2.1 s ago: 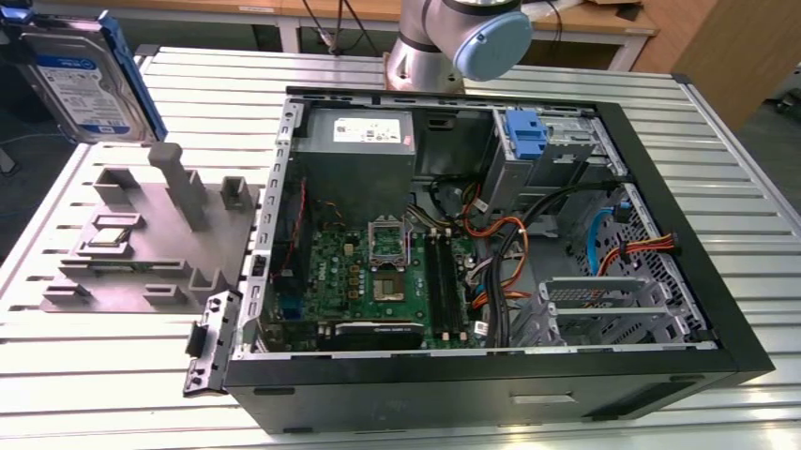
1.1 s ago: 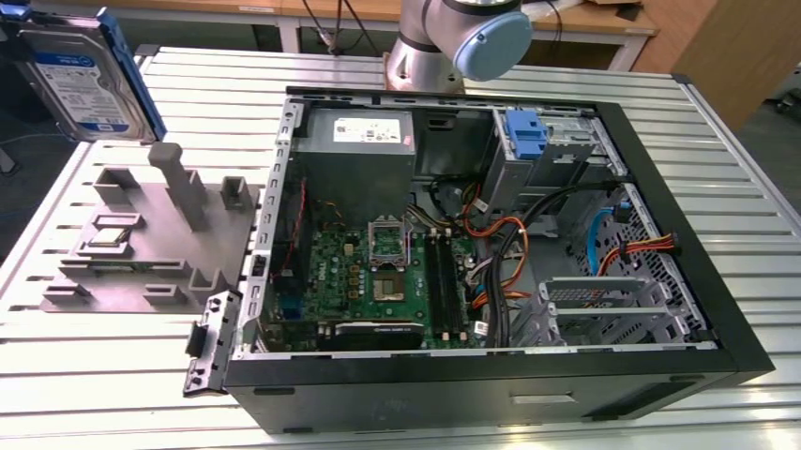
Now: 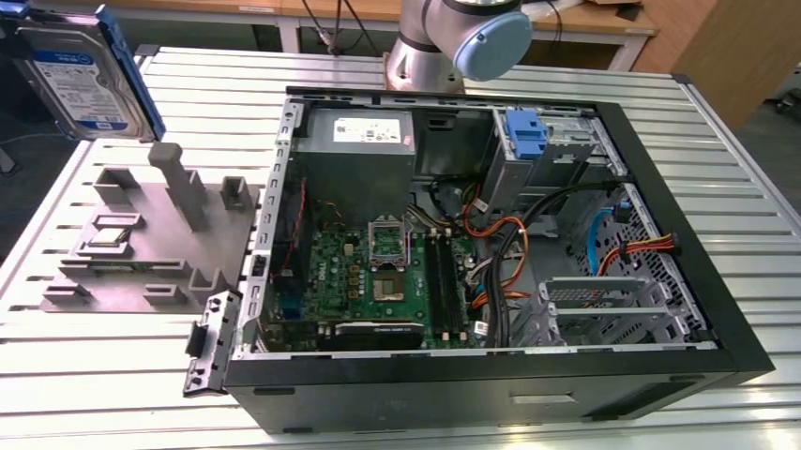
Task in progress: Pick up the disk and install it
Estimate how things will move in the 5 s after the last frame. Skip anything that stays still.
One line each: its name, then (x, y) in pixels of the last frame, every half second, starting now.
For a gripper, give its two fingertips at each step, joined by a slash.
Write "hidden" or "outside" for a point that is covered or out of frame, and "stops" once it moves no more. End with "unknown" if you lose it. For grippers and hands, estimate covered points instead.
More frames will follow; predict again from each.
gripper: (37, 47)/(23, 62) (37, 46)/(22, 61) (36, 45)/(21, 60) (35, 44)/(20, 59) (34, 41)/(18, 56) (32, 39)/(17, 54) (31, 38)/(16, 53) (30, 37)/(15, 52) (29, 34)/(13, 49) stops

